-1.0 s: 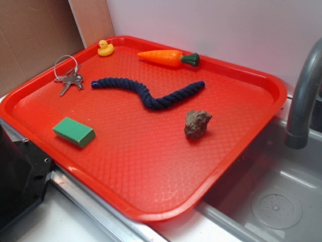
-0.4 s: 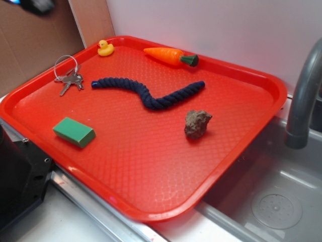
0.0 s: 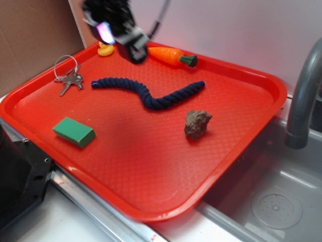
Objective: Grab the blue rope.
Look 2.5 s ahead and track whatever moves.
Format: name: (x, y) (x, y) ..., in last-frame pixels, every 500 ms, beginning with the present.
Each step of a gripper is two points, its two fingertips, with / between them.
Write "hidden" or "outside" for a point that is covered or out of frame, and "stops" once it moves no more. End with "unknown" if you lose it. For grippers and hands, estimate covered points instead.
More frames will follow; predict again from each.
dark blue rope: (149, 95) (149, 95) (149, 95) (145, 94) (126, 88) (83, 57)
robot's right gripper: (107, 42)/(131, 55) (148, 78)/(171, 90) (171, 93)/(191, 109) (178, 96)/(194, 109) (144, 91)/(154, 98) (82, 33)/(95, 36)

